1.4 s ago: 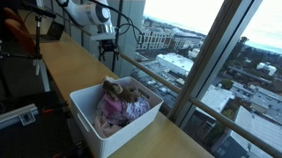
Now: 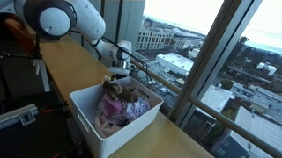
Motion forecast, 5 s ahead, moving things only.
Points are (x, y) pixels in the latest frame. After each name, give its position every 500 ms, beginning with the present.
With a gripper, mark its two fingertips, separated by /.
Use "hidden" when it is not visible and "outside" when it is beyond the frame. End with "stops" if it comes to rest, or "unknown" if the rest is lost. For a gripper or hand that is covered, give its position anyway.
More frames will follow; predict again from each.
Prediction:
cream cloth: (107, 82) (100, 82) (94, 82) (91, 81) (95, 78) (115, 68) (139, 58) (155, 52) (141, 54) (128, 70) (115, 98)
gripper: (126, 91)/(115, 88) (121, 94)/(110, 90) (102, 92)/(93, 89) (95, 91)/(92, 90) (96, 82)/(96, 82) (115, 61)/(115, 61) (142, 51)/(142, 51) (155, 43)/(155, 43) (140, 48)/(140, 48) (128, 59)/(128, 58) (123, 62)/(117, 55)

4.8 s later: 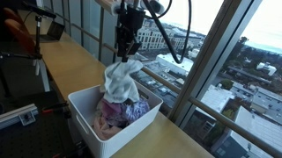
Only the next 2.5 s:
cream cloth: (121, 81) (106, 122) (105, 125) stops
gripper: (124, 62)/(120, 57) (123, 61)/(113, 50) (121, 60)/(111, 49) stops

